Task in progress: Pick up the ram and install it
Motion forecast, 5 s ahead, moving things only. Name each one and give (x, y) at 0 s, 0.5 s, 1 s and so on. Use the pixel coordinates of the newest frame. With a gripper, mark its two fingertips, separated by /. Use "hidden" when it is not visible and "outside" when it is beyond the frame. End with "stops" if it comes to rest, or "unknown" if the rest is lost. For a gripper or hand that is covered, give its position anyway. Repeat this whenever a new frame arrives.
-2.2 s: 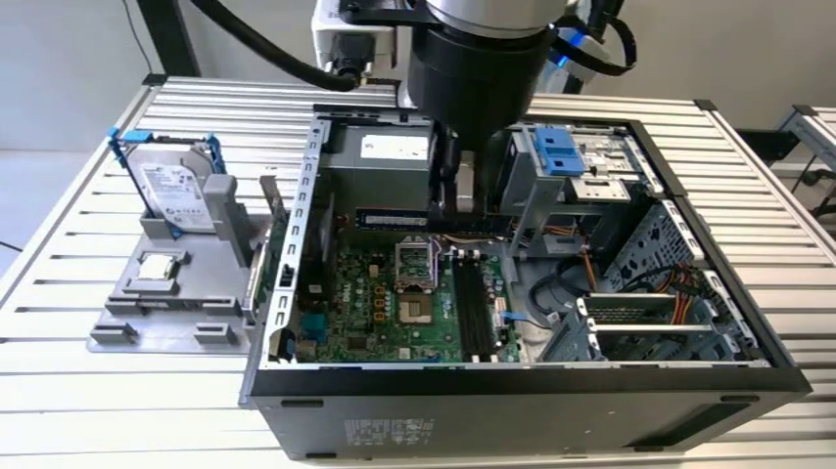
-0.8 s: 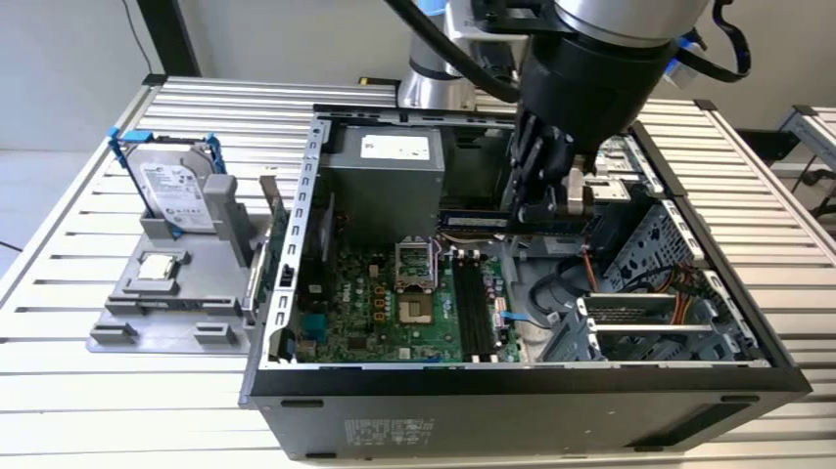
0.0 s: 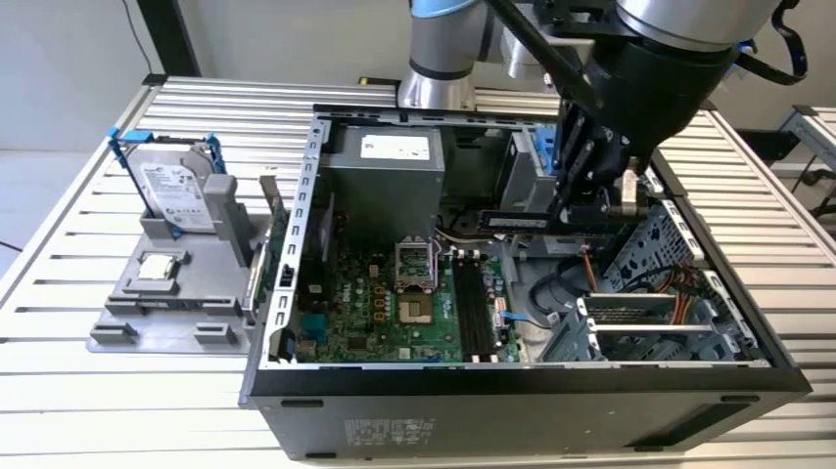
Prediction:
RAM stick: (551, 224) (547, 210) (541, 195) (537, 182) (536, 178) stops
gripper: (555, 227)/(555, 227) (549, 214)/(549, 214) (542, 198)/(542, 198) (536, 182)/(536, 182) stops

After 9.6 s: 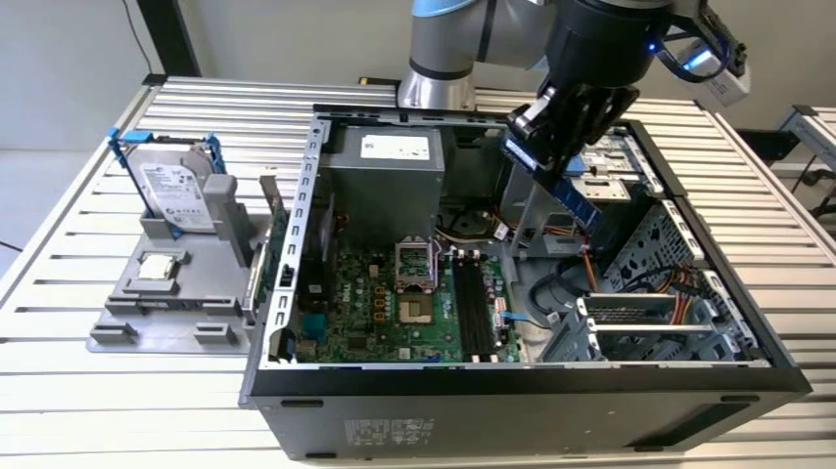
RAM stick: (549, 179) (549, 179) (549, 179) (549, 180) (549, 180) (549, 181) (550, 181) (547, 184) (542, 191) (533, 199) (527, 204)
gripper: (546, 181)/(546, 181) (547, 182)/(547, 182) (548, 182)/(548, 182) (549, 183)/(549, 183) (550, 183)/(550, 183) (550, 184)/(550, 184) (551, 184)/(551, 184) (548, 190)/(548, 190) (539, 197)/(539, 197) (530, 203)/(530, 203) (524, 208)/(524, 208)

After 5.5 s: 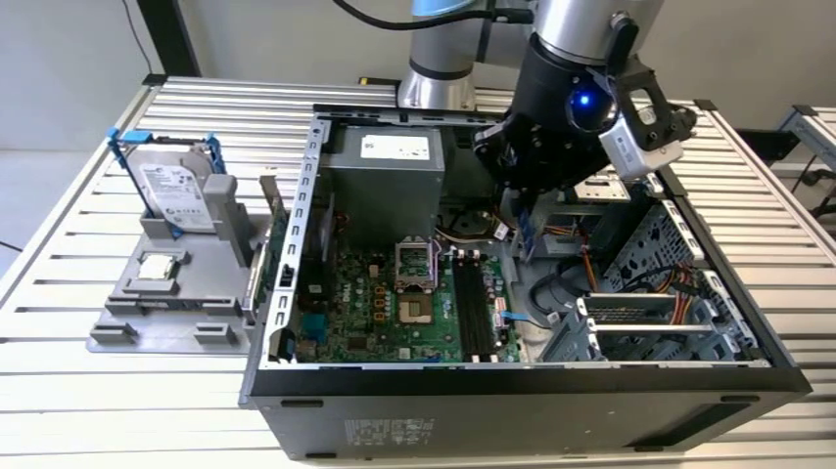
RAM stick: (524, 208) (524, 217) (525, 226) (526, 234) (526, 243) (521, 251) (514, 258) (507, 266) (500, 273) (498, 279) (498, 285)
gripper: (519, 212)/(519, 212) (519, 218)/(519, 218) (527, 224)/(527, 224) (528, 232)/(528, 232) (526, 239)/(526, 239) (523, 246)/(523, 246) (515, 253)/(515, 253) (505, 260)/(505, 260) (497, 267)/(497, 267) (497, 270)/(497, 270) (496, 275)/(496, 275)

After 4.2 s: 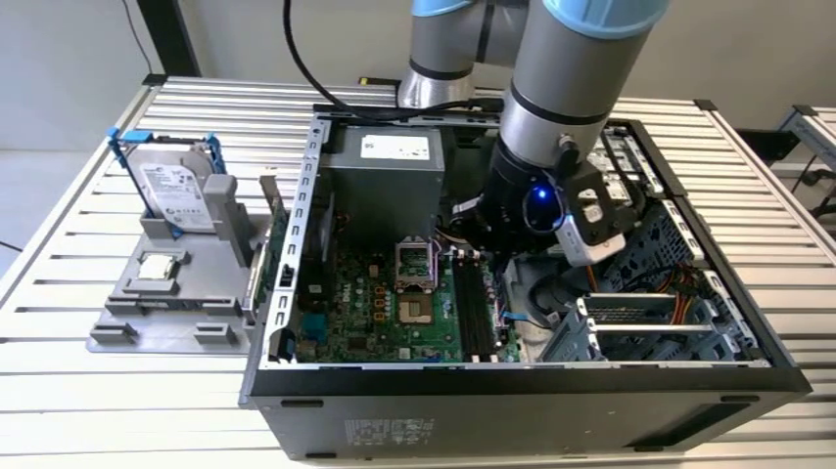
RAM stick: (498, 276) (498, 282) (498, 287) (498, 292) (497, 295) (496, 296) (495, 298) stops
gripper: (496, 268)/(496, 268) (497, 272)/(497, 272) (496, 277)/(496, 277) (495, 283)/(495, 283) (495, 289)/(495, 289) (495, 292)/(495, 292) (495, 296)/(495, 296) (492, 296)/(492, 296) stops

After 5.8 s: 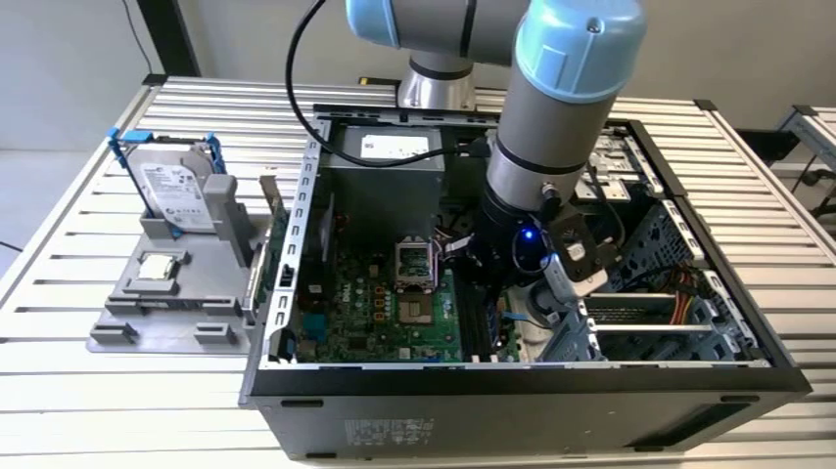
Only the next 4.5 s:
gripper: (488, 300)/(488, 300) (488, 301)/(488, 301) (487, 301)/(487, 301) (486, 304)/(486, 304) (518, 299)/(456, 298) (526, 292)/(454, 291) (531, 282)/(456, 280) (497, 285)/(487, 285) stops

